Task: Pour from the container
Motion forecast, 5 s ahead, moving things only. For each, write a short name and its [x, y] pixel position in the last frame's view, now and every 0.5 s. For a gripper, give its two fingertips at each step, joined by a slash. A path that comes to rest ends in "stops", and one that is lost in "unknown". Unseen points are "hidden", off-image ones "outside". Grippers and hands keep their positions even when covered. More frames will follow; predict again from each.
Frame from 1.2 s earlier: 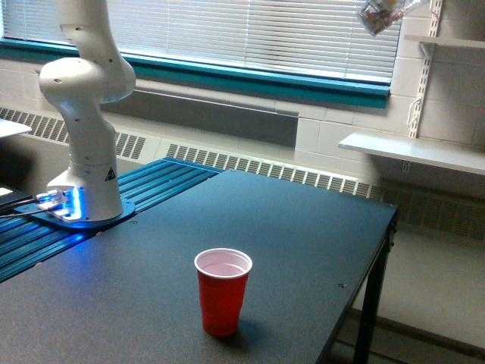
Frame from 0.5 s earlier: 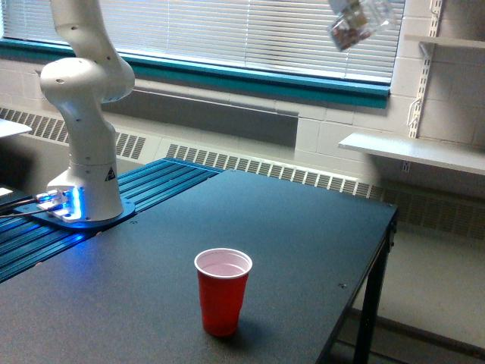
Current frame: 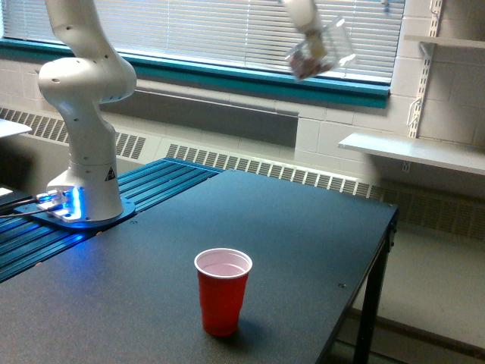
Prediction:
clear plastic cup: [321, 52] [285, 85] [250, 112] [222, 138] [203, 163] [199, 177] [194, 190] [192, 197] [191, 210] [196, 217] [205, 216]
small wrapped candies: [305, 65] [269, 97] [234, 121] [206, 144] [186, 165] [182, 177] [179, 189] [177, 196] [178, 209] hidden hidden
gripper: [324, 54]/[324, 54] [282, 95]/[283, 94] [250, 113]/[252, 112] [216, 142]/[219, 141] [197, 168]/[200, 167] [181, 191]/[184, 190] [182, 198]/[186, 197] [185, 194]/[189, 193] [180, 206]/[184, 204] [181, 213]/[185, 211] [192, 210]/[196, 208]

